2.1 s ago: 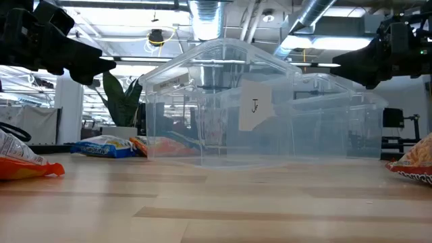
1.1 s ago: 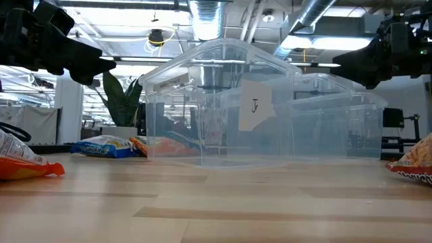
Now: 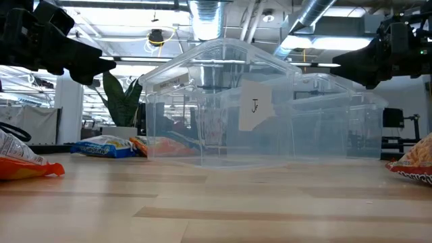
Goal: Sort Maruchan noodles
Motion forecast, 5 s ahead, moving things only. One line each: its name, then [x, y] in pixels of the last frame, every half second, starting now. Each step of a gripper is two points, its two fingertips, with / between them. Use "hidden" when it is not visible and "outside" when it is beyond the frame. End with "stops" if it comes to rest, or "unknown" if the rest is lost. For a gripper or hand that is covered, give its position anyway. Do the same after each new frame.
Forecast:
robot's right gripper: [332, 62]/[331, 72] [332, 62]/[331, 72] [332, 62]/[331, 72] [332, 62]/[331, 72] [332, 62]/[331, 72] [332, 62]/[331, 72] [332, 62]/[331, 72] [336, 34]/[332, 54] outside/[343, 10] outside/[342, 0] outside

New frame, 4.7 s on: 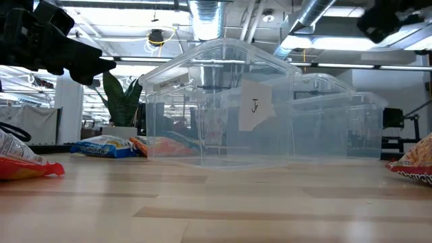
red-orange Maruchan noodle packet: [420, 161] [420, 161] [420, 161] [420, 160] [375, 116] [320, 62] [310, 60] [327, 97] [336, 146] stops
robot's left gripper: [113, 66]/[99, 57] [113, 66]/[99, 57] [113, 66]/[99, 57] [113, 66]/[99, 57] [113, 66]/[99, 57] [113, 66]/[99, 57] [113, 66]/[99, 57] [113, 66]/[99, 57] [113, 66]/[99, 57] [113, 66]/[99, 57] [115, 58]/[104, 44]
robot's right gripper: outside/[361, 24] outside/[425, 26] outside/[431, 122] outside outside outside [336, 65]/[336, 65] [324, 86]/[327, 85] [312, 80]/[321, 79] outside/[298, 14] [314, 17]/[304, 32]

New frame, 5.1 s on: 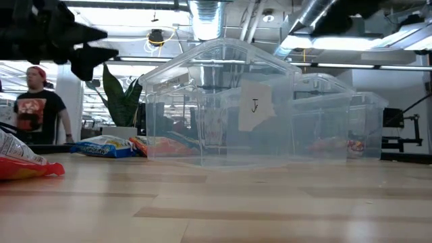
robot's left gripper: [116, 51]/[105, 35] [110, 11]/outside [67, 31]/outside outside outside outside outside outside outside outside outside
robot's right gripper: [323, 23]/[312, 37] [331, 9]/[320, 28] [325, 23]/[315, 39] [317, 34]/[308, 48] [311, 34]/[303, 47] stops

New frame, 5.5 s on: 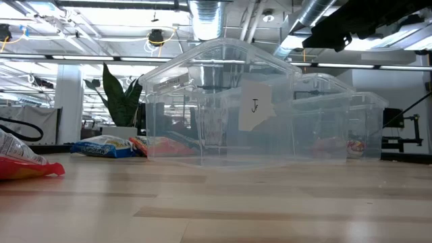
red and yellow noodle packet: hidden hidden hidden [93, 1] [191, 14] [217, 19] [259, 43] [301, 67] [313, 105] [315, 140] [314, 142]
robot's left gripper: outside outside outside outside [194, 1]/[194, 1] [220, 20]/[220, 20] [273, 50]/[273, 50] [306, 69]/[308, 68] [299, 77]/[310, 71] [285, 79]/[296, 74] [238, 37]/[247, 28]
robot's right gripper: [310, 32]/[302, 45] [310, 32]/[302, 45] [309, 33]/[302, 46] [309, 33]/[302, 46] [307, 27]/[300, 41] outside/[293, 10] outside outside stops

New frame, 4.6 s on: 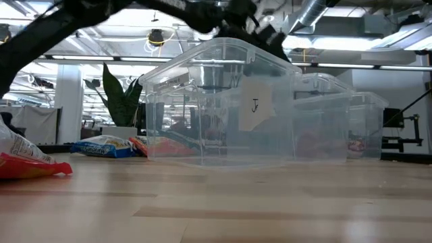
red and cream noodle packet: hidden hidden hidden hidden hidden hidden hidden hidden hidden [328, 12] [277, 43]
robot's left gripper: [277, 72]/[288, 66] [230, 30]/[239, 20] [156, 11]/outside [148, 12]/outside [148, 13]/outside [148, 10]/outside stops
robot's right gripper: outside outside outside outside/[317, 10] outside outside outside outside outside outside [280, 37]/[280, 37]

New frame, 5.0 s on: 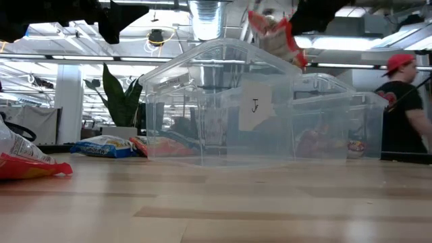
red and cream noodle packet: [277, 43] [281, 106] [285, 147] stops
robot's left gripper: [147, 7]/outside [147, 6]/outside [147, 8]/outside [147, 8]/outside [148, 9]/outside [148, 9]/outside [147, 5]/outside [142, 18]/outside [107, 57]/[91, 35] [112, 61]/[94, 40] [123, 54]/[108, 35]
robot's right gripper: [280, 37]/[280, 37] [273, 60]/[276, 61] [307, 37]/[307, 45] [335, 16]/[327, 31] [335, 17]/[326, 31] [335, 17]/[326, 31] [335, 17]/[326, 31] [333, 20]/[324, 31] stops

